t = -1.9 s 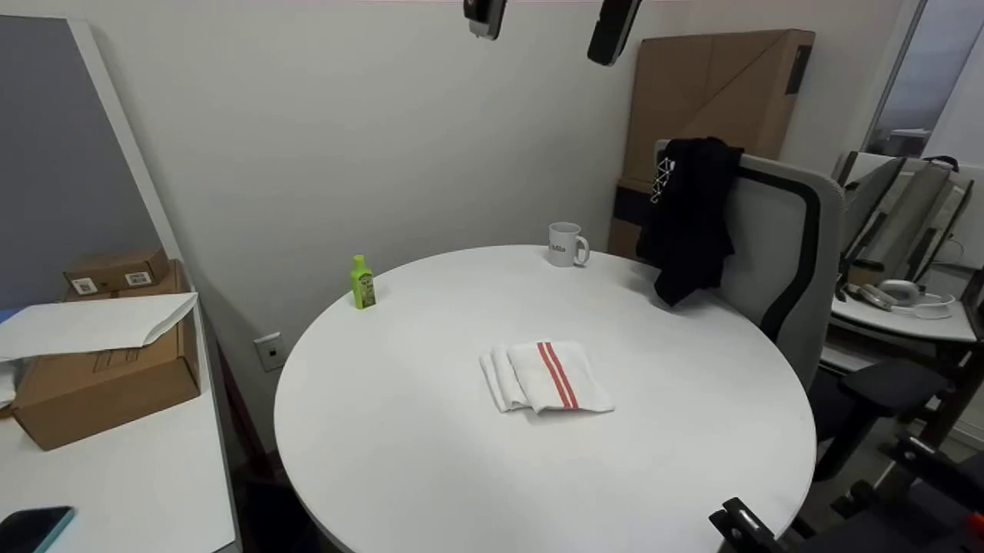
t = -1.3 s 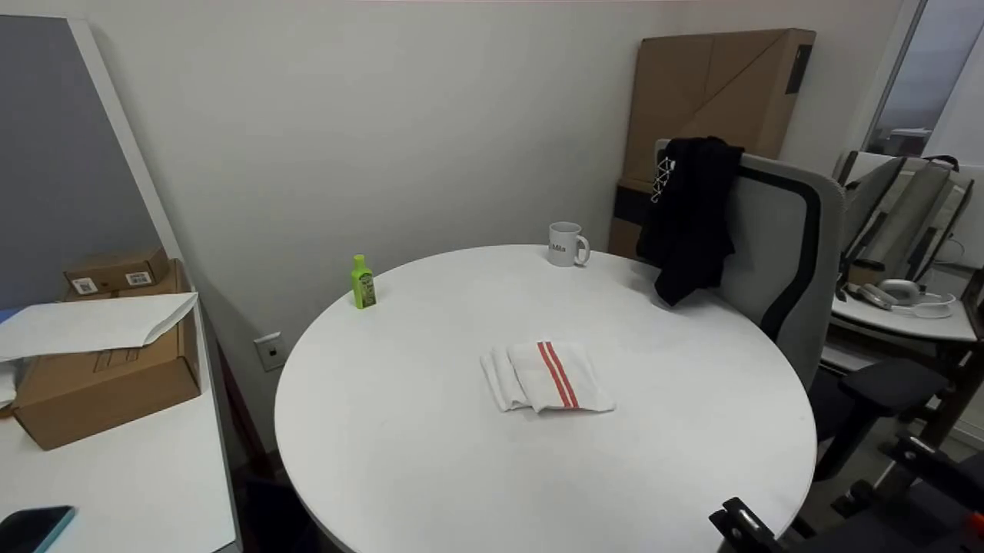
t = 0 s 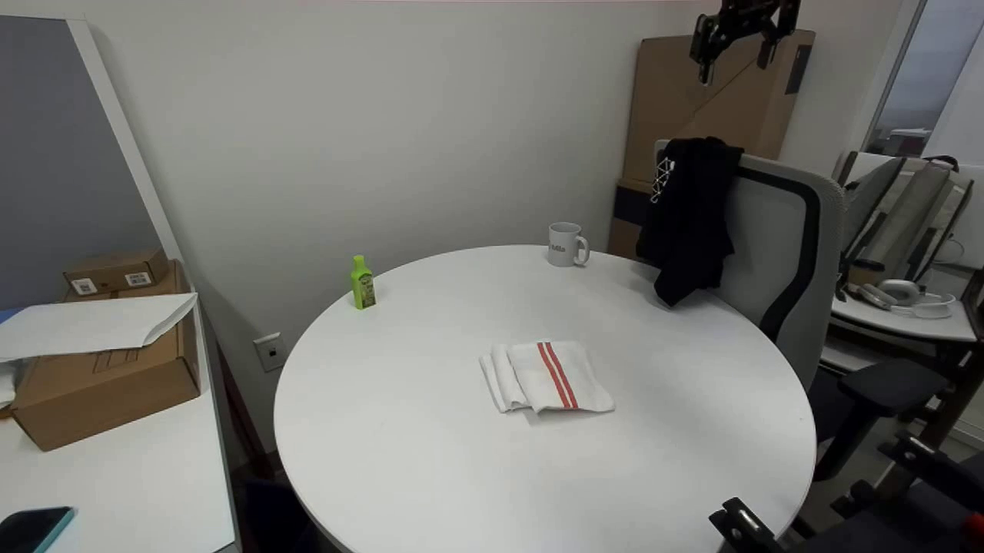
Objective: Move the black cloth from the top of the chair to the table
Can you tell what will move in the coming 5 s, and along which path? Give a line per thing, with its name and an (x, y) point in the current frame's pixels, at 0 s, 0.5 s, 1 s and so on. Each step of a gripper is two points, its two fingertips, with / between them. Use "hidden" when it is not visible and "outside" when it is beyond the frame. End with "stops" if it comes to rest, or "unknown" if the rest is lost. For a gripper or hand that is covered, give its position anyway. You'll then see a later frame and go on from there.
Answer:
black cloth: (687, 215) (687, 215) (687, 215) (687, 215) (687, 215) (687, 215) (685, 207) (674, 160) (636, 56) (577, 3) (598, 45)
gripper: (758, 65)/(706, 82) (779, 89)/(726, 106) (776, 117)/(724, 133) (752, 128)/(702, 142) (736, 131)/(689, 142) (718, 142)/(695, 147) (704, 138)/(702, 138) (688, 78)/(686, 78) outside outside outside

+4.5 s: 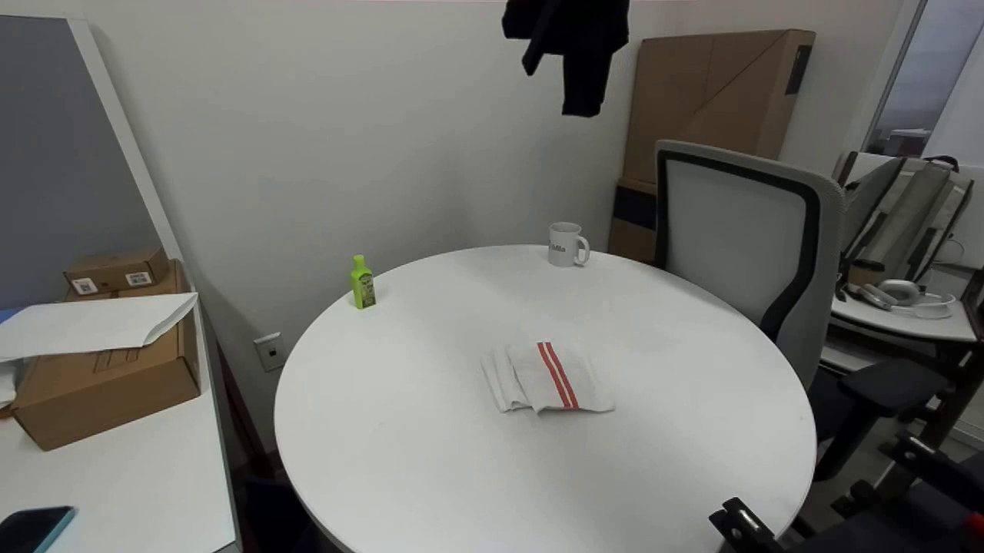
black cloth: (575, 0) (597, 42) (612, 99) (671, 159) (734, 199) (739, 246) (750, 288) (751, 293) (714, 339) (703, 349) (701, 350)
gripper: outside outside outside (694, 45)/(691, 45) (774, 68)/(771, 68) (768, 119)/(764, 118) (795, 153)/(791, 153) (790, 157)/(787, 157) (761, 170)/(734, 171) (760, 143)/(705, 144) (700, 77)/(643, 69)

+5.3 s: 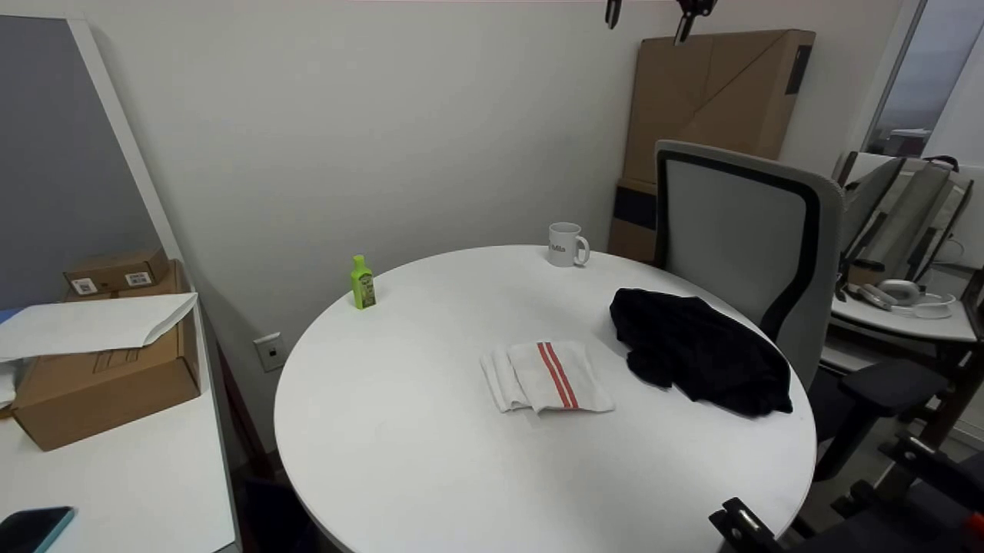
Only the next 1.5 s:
gripper: (672, 40)/(612, 24) (634, 24)/outside (700, 27)/outside (755, 39)/outside

